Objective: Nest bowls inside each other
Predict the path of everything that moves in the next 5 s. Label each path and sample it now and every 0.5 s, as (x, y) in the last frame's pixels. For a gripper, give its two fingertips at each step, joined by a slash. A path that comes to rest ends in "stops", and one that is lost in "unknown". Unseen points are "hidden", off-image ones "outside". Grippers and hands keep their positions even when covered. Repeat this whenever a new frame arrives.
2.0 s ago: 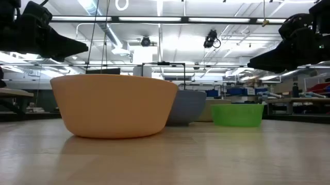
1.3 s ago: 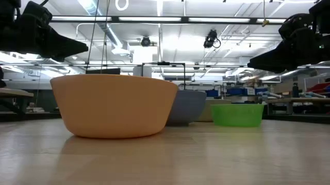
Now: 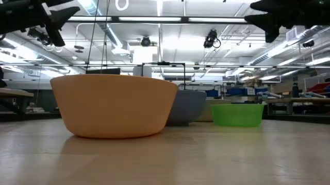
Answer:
orange bowl: (114, 106) (114, 106) (114, 106) (114, 106) (114, 106) (114, 106) (121, 103) (133, 98) (144, 92) (170, 86) (199, 80)
gray-blue bowl: (176, 107) (176, 107) (176, 107) (176, 107) (176, 107) (176, 107) hidden hidden hidden hidden (163, 107)
robot's left gripper: (80, 8)/outside (93, 27)/(92, 18) (119, 33)/(120, 27) (117, 54)/(115, 49) (112, 61)/(109, 56) (79, 71)/(80, 63) (71, 69)/(74, 60) (75, 69)/(78, 60) (79, 69)/(82, 60) (89, 64)/(91, 55) (106, 50)/(109, 39)
robot's right gripper: (250, 8)/(245, 19) (237, 13)/(236, 22) (206, 32)/(207, 40) (191, 52)/(192, 60) (189, 63)/(189, 70) (191, 49)/(192, 62) (177, 59)/(182, 77) (165, 91)/(174, 106) (167, 104)/(170, 110) (179, 51)/(179, 51) (210, 77)/(210, 77)

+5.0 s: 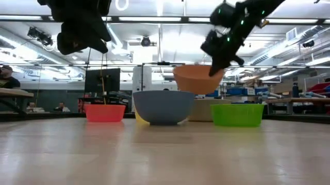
orange bowl: (199, 80) (205, 97) (206, 98) (206, 99) (205, 102) (205, 106) (205, 106) (205, 106) (204, 106) (202, 106) (200, 107)
gray-blue bowl: (163, 107) (163, 107) (163, 107) (163, 107) (163, 107) (163, 107) (163, 107) (163, 107) (154, 103) (193, 43) (195, 62)
robot's left gripper: (106, 50)/(109, 39) (107, 51)/(110, 40) (117, 49)/(120, 42) (119, 47)/(122, 39) (119, 47)/(122, 40) (126, 82)/(122, 86) (140, 81)/(136, 87) (141, 90)/(137, 95) (143, 111)/(142, 112) (190, 47)/(190, 47) (196, 69)/(196, 69)
robot's right gripper: (210, 77)/(210, 77) (210, 94)/(213, 94) (211, 70)/(218, 72) (213, 92)/(219, 93) (210, 54)/(214, 56) (248, 30)/(249, 34) (257, 34)/(258, 39) (257, 45)/(257, 49) (257, 47)/(257, 50) stops

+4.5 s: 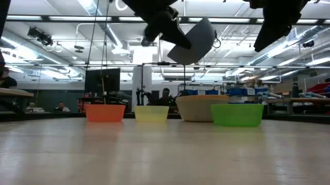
gray-blue bowl: (193, 43) (195, 62) (196, 81) (197, 94) (197, 98) (196, 102) stops
green bowl: (237, 115) (237, 115) (237, 115) (237, 115) (237, 115) (237, 115) (237, 115) (237, 115) (236, 110) (233, 98) (207, 66)
robot's left gripper: (190, 47)/(190, 47) (196, 69)/(196, 69) (203, 84)/(204, 84) (201, 67)/(203, 65) (209, 65)/(211, 63) (198, 90)/(201, 88) (208, 71)/(210, 66) (174, 14)/(175, 7) (144, 6)/(145, 1) (104, 24)/(105, 23) (94, 37)/(96, 36)
robot's right gripper: (256, 47)/(256, 50) (256, 48)/(257, 51) (257, 49)/(258, 51) (258, 49)/(258, 51) (251, 46)/(254, 50) (252, 46)/(254, 50) (256, 49)/(259, 53) (246, 85)/(253, 85) (240, 113)/(246, 111) (238, 117)/(238, 117) (211, 70)/(211, 70)

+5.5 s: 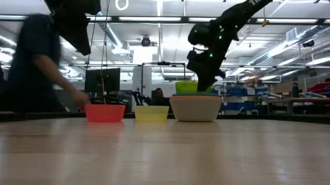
red bowl: (105, 113) (105, 113) (105, 113) (105, 113) (105, 113) (105, 113) (105, 113) (131, 92) (158, 71) (183, 81) (190, 88)
robot's left gripper: (87, 55)/(90, 54) (94, 54)/(96, 53) (94, 61)/(96, 61) (95, 89)/(93, 91) (97, 95)/(96, 96) (98, 97)/(96, 98) (97, 108)/(94, 111) (101, 118)/(101, 118) (155, 70)/(155, 70) (192, 90)/(192, 90) (197, 88)/(197, 89)
robot's right gripper: (198, 93)/(198, 93) (196, 92)/(201, 92) (194, 69)/(198, 70) (224, 34)/(227, 37) (231, 38)/(234, 40) (232, 38)/(235, 41) (232, 38)/(235, 41) (232, 39)/(235, 41) (239, 43)/(242, 44) (249, 38)/(250, 40) (253, 35)/(255, 37)

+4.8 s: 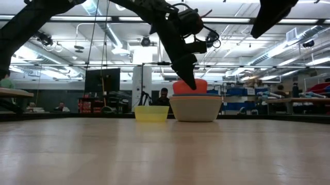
gray-blue bowl: (196, 104) (196, 104) (196, 104) (196, 104) (199, 104) (202, 104) stops
yellow bowl: (152, 114) (152, 114) (152, 114) (152, 114) (156, 102) (165, 86) (180, 85) (194, 84) (206, 87) (204, 91) hidden
robot's left gripper: (196, 89)/(196, 89) (193, 90)/(194, 91) (165, 91)/(164, 92) (151, 107)/(148, 107) (148, 118)/(148, 118) (169, 81)/(169, 81) (193, 70)/(193, 70) (207, 66)/(208, 66) (208, 76)/(209, 75) (206, 80)/(207, 79) (209, 86)/(210, 85)
robot's right gripper: (253, 36)/(254, 38) (254, 34)/(256, 37) (260, 47)/(263, 48) (267, 68)/(269, 68) stops

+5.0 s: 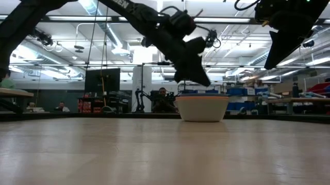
robot's left gripper: (209, 86)/(210, 85) (215, 68)/(216, 65) outside outside outside outside (90, 6)/(87, 3) (92, 6)/(88, 3) outside outside outside
robot's right gripper: (266, 68)/(268, 68) (264, 67)/(265, 67) outside outside outside outside (266, 12)/(258, 20) (260, 43)/(254, 49) (260, 37)/(254, 43) (262, 16)/(256, 24) outside/(268, 1)

